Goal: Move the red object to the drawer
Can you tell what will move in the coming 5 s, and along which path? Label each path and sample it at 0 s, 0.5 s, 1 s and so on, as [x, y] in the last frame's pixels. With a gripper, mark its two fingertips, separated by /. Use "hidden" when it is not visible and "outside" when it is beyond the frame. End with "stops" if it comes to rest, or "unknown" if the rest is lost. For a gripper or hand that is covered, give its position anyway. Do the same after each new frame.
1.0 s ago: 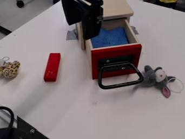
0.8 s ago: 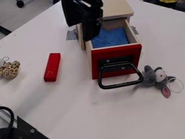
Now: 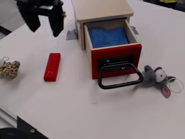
red rectangular block: [52, 67] [52, 67] [52, 67] [52, 67] [52, 67] [52, 67] [52, 67] [47, 68] [46, 67] [52, 45] [74, 28]
black robot gripper: [34, 32]/[55, 37] [25, 49]/[46, 54] [27, 62]/[47, 68] [38, 63]/[58, 68] [47, 57]/[66, 62] [41, 57]/[59, 63] [36, 64]/[54, 71] [35, 71]/[52, 77] [39, 71]/[50, 75] [44, 46]/[57, 50] [66, 27]/[81, 31]

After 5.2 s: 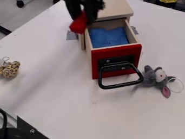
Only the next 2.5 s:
red rectangular block: [84, 21] [105, 32] [110, 38] [112, 40] stops
black robot gripper: [75, 20]/[90, 23] [95, 33]/[108, 37] [99, 30]/[114, 35] [95, 24]/[114, 30] [77, 15]/[98, 24] [58, 13]/[80, 22]

